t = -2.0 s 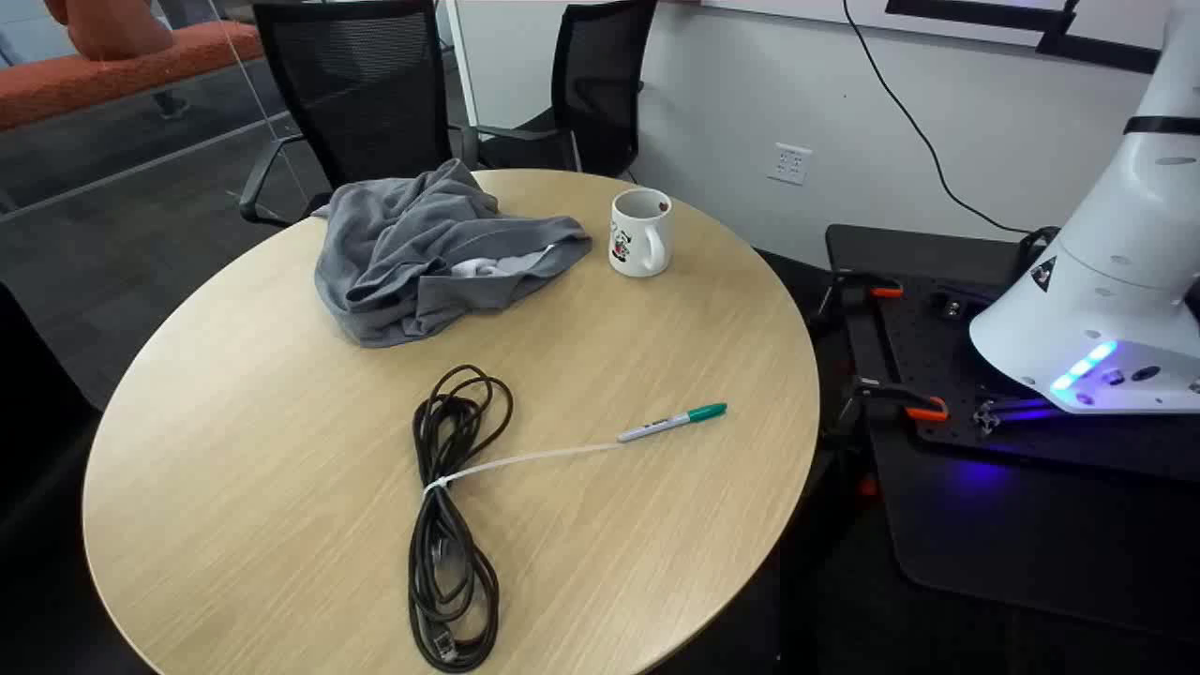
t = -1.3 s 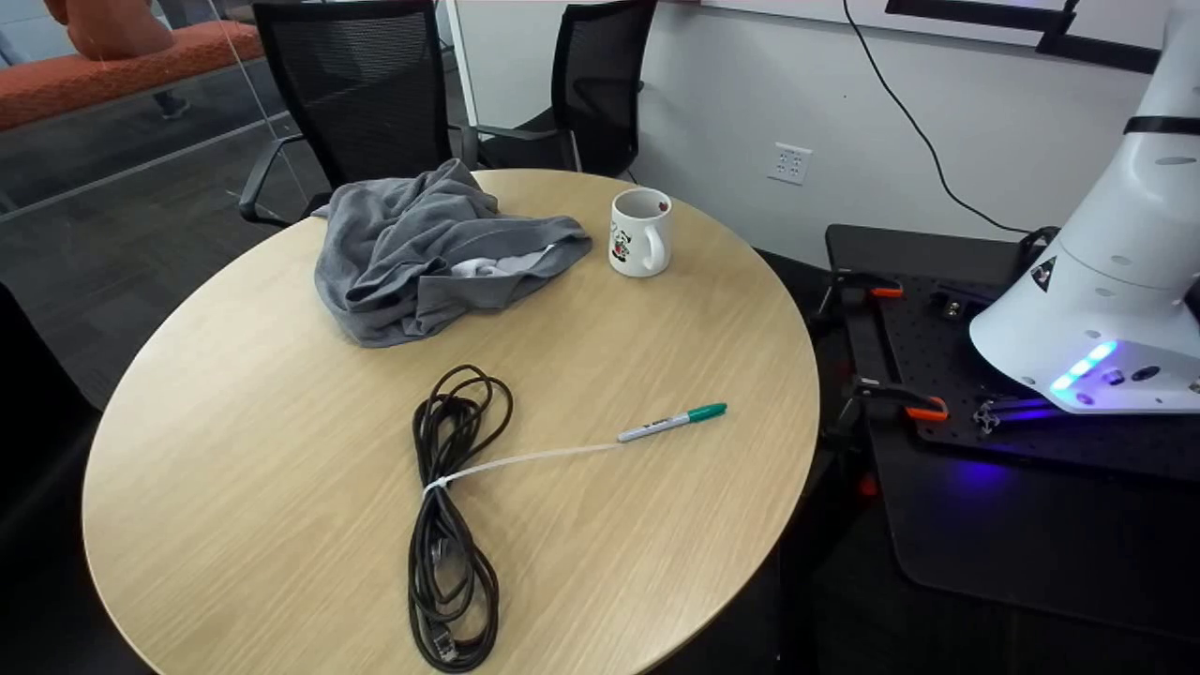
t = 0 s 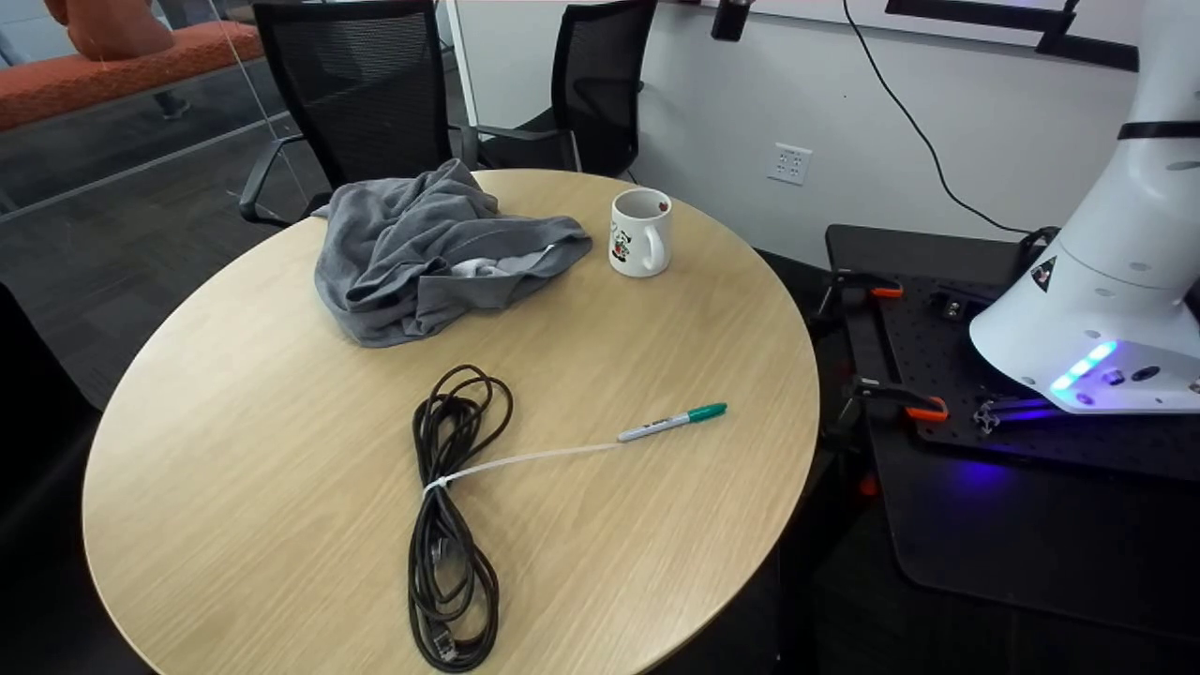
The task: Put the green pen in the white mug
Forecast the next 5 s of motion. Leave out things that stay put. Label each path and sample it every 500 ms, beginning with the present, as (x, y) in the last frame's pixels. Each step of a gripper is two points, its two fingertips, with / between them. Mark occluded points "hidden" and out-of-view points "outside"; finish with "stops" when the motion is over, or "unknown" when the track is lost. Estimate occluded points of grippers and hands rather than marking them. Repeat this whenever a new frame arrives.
gripper: (684, 1)/(720, 35) (650, 118)/(690, 164) (630, 217)/(669, 268) (632, 255)/(671, 305) (632, 280)/(675, 331) (624, 327)/(663, 379) (627, 354)/(664, 406) (629, 379)/(666, 430) (636, 403)/(663, 440) (638, 417)/(644, 425) (632, 412)/(636, 420)

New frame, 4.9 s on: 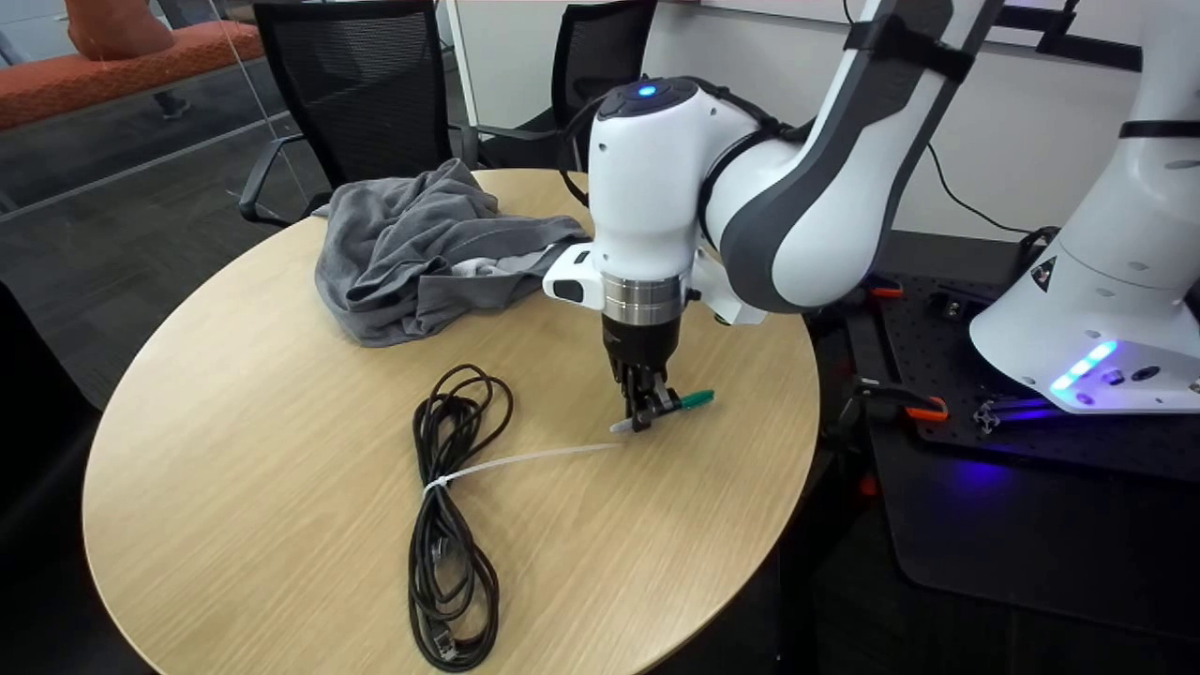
green-capped marker pen: (662, 412) (642, 355) (622, 281) (611, 234) (602, 219) (588, 167) (580, 144) hidden hidden hidden hidden
gripper: (635, 416)/(640, 424) (613, 363)/(617, 370) (591, 282)/(592, 289) (580, 228)/(580, 235) (571, 211)/(569, 218) (563, 150)/(560, 157) (570, 119)/(563, 126) (610, 111)/(601, 118) (620, 107)/(611, 112) (625, 103)/(616, 107) (649, 100)/(639, 103)

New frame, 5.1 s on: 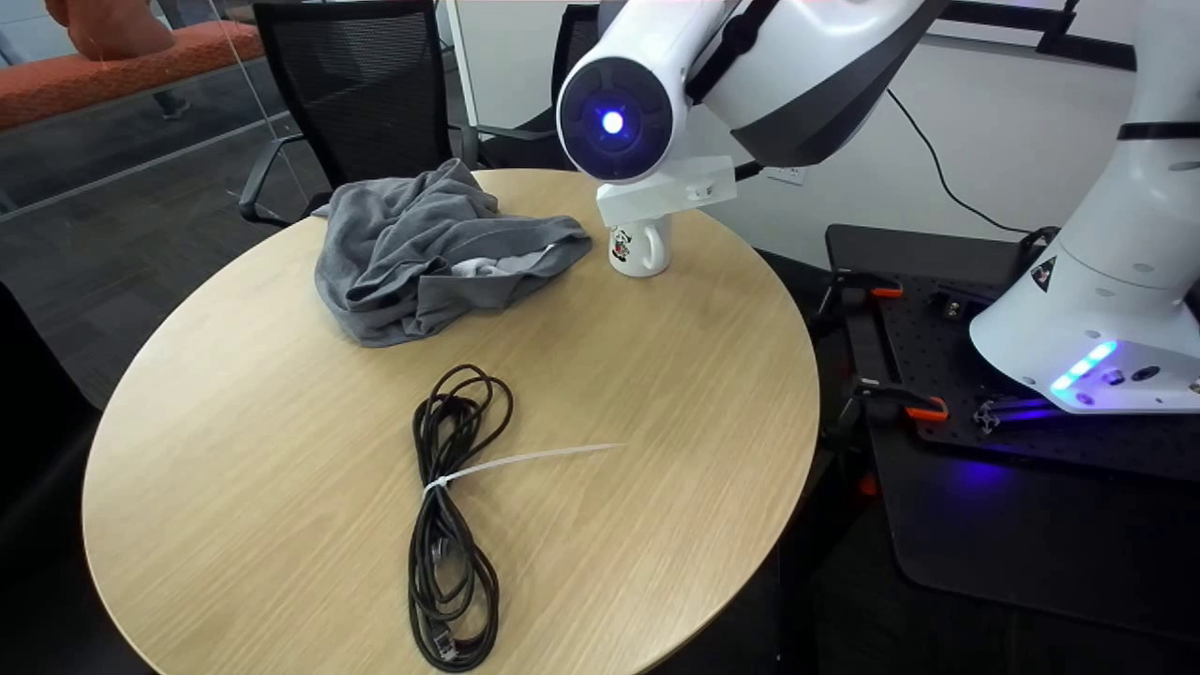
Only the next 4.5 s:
gripper: (654, 104)/(645, 107) (671, 118)/(661, 121) (666, 119)/(657, 121) (644, 124)/(635, 126) (635, 132)/(626, 134) (644, 140)/(616, 146) (660, 140)/(601, 152) (661, 141)/(601, 153) (662, 123)/(599, 135) (663, 69)/(592, 77)

